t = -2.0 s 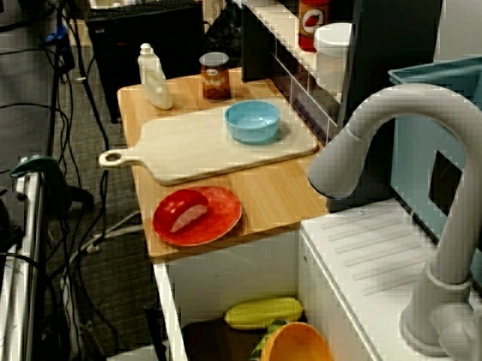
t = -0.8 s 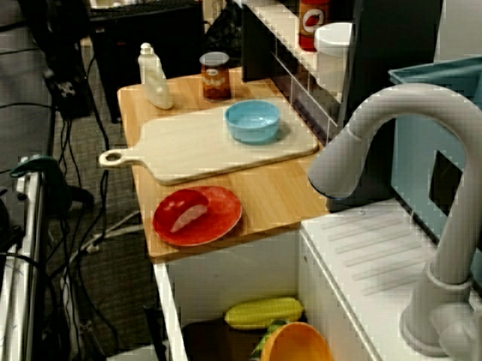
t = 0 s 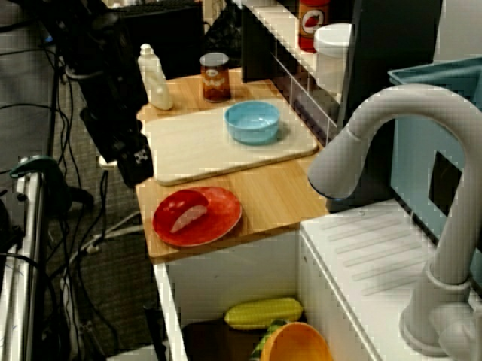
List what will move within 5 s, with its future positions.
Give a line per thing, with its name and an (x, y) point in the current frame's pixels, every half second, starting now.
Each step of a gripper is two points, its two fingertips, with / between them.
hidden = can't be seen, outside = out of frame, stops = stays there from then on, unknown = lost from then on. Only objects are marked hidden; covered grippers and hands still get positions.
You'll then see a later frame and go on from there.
red and white toy sushi: (182, 211) (182, 211) (182, 211) (182, 211) (182, 211) (182, 211) (182, 210) (181, 204) (177, 184) (172, 163) (171, 131)
black robot gripper: (110, 160)/(137, 183) (143, 189)/(175, 211) (160, 194)/(194, 215) (156, 194)/(187, 215) (156, 195)/(187, 215) (162, 195)/(194, 213) (164, 196)/(197, 211) (163, 192)/(197, 208) (162, 173)/(194, 188) (161, 155)/(190, 169) (162, 125)/(190, 138)

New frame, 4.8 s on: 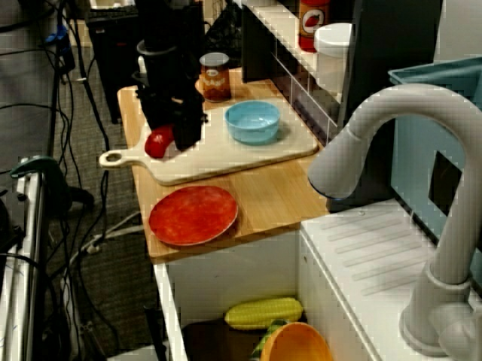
red and white toy sushi: (168, 140) (176, 117) (180, 106) (177, 113) (174, 120) (180, 127) (184, 132) stops
black robot gripper: (159, 134)/(188, 147) (168, 112)/(193, 124) (172, 101)/(194, 113) (170, 108)/(191, 120) (167, 115)/(187, 127) (165, 116)/(189, 132) (159, 112)/(187, 129) (146, 100)/(176, 115) (132, 89)/(166, 100) (126, 79)/(160, 88) (125, 75)/(163, 81)

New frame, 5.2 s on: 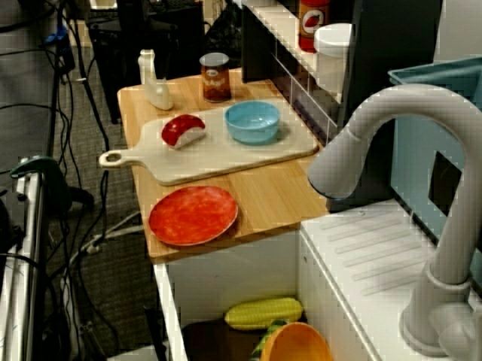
black robot gripper: (124, 74)/(164, 79) (124, 72)/(172, 73) (125, 80)/(172, 77) (130, 80)/(173, 74) (139, 83)/(180, 75) (138, 80)/(179, 72) (136, 77)/(178, 69) (136, 75)/(177, 67) (136, 75)/(177, 67) (135, 78)/(172, 71) (141, 77)/(171, 72)

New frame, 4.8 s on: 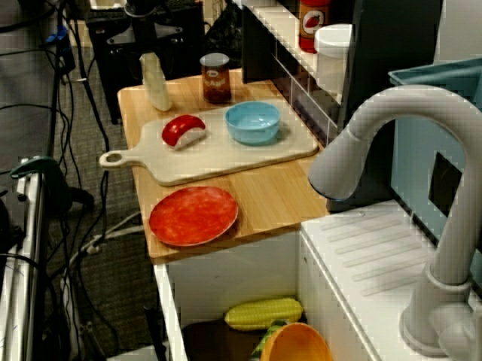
white plastic bottle: (155, 80) (163, 75) (171, 69) (178, 69) (188, 70) (198, 81) (212, 98) (228, 114) (245, 131) (261, 148) (259, 159)
black robot gripper: (139, 80)/(168, 74) (145, 73)/(175, 69) (152, 65)/(182, 64) (160, 64)/(190, 65) (168, 61)/(196, 64) (177, 69)/(204, 75) (190, 85)/(217, 92) (206, 101)/(234, 108) (223, 117)/(252, 126) (239, 132)/(267, 143) (237, 143)/(265, 154)

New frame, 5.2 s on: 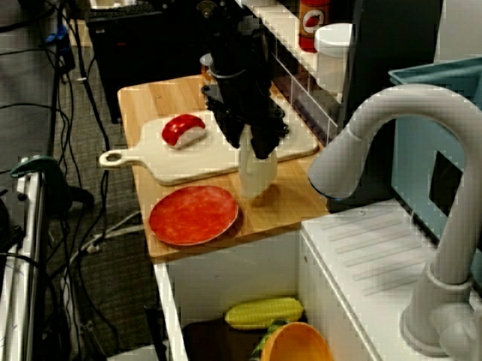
black robot gripper: (235, 147)/(263, 158) (233, 145)/(261, 156) (226, 136)/(260, 147) (220, 128)/(259, 137) (215, 116)/(255, 125) (210, 103)/(249, 111) (205, 89)/(243, 98) (192, 74)/(228, 84) (179, 76)/(211, 88) (166, 81)/(194, 96) (162, 92)/(187, 110)

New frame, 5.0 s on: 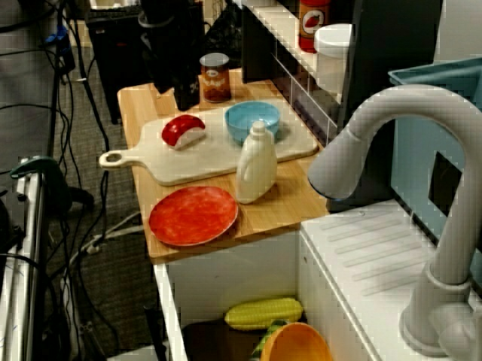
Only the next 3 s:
black robot gripper: (162, 92)/(187, 110) (159, 102)/(183, 120) (152, 109)/(176, 123) (159, 107)/(185, 120) (165, 116)/(192, 131) (168, 123)/(193, 140) (165, 123)/(186, 138)

